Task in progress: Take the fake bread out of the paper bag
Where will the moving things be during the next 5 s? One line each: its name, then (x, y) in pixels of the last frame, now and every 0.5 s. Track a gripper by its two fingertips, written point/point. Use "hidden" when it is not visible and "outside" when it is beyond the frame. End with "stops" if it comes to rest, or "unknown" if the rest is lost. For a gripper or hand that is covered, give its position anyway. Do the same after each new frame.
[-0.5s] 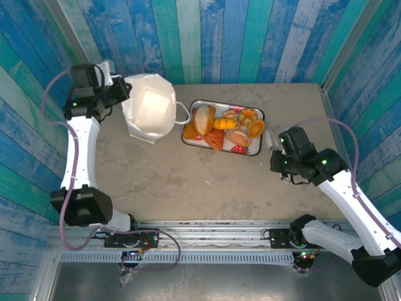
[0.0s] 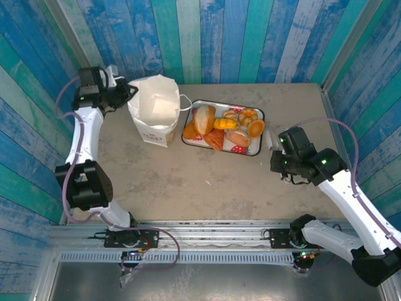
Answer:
metal tongs: (279, 156) (277, 158) (275, 161) (273, 163) (272, 167) (270, 171) stops
robot's left gripper: (137, 89)/(137, 89) (138, 89)/(140, 87) (135, 90)/(141, 83) (129, 94)/(141, 81) (118, 101)/(132, 88) (108, 104)/(125, 92) (92, 119)/(111, 105) (101, 145)/(119, 132) (130, 150)/(150, 144) (125, 147)/(146, 142) (124, 138)/(145, 137)
robot's right gripper: (272, 161)/(280, 162) (271, 165)/(280, 166) (268, 168)/(276, 169) (267, 175)/(276, 176) (267, 175)/(275, 176) (265, 180)/(276, 181) (260, 179)/(276, 180) (261, 168)/(285, 170) (280, 152)/(305, 160) (285, 147)/(310, 152) (287, 138)/(312, 144)

